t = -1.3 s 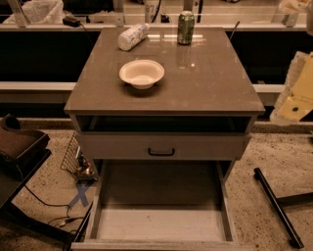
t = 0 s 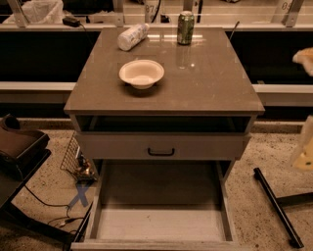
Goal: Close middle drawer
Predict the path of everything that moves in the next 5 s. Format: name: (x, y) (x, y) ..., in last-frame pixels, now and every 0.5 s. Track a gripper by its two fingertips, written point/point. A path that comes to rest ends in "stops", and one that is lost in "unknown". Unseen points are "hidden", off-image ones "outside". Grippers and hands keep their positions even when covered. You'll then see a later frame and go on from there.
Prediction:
robot gripper: (294, 59)/(292, 166) (287, 99)/(292, 193) (283, 116)/(291, 204) (278, 135)/(287, 211) (268, 182)/(273, 227) (258, 229)/(260, 244) (246, 249)/(247, 249) (246, 249)/(247, 249) (244, 249)/(245, 249) outside outside

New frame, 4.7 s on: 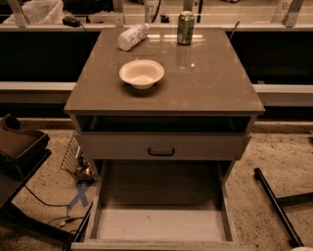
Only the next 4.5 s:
grey drawer with black handle: (161, 205) (161, 205) (161, 204) (161, 202) (161, 196) (161, 188) (161, 180) (161, 172) (161, 170) (161, 167)
robot gripper: outside outside outside (188, 249)/(189, 249) (184, 244)/(185, 247) (180, 234)/(181, 238) (178, 221)/(179, 226) (176, 209)/(176, 213) (176, 199)/(177, 202) (177, 187)/(178, 190)

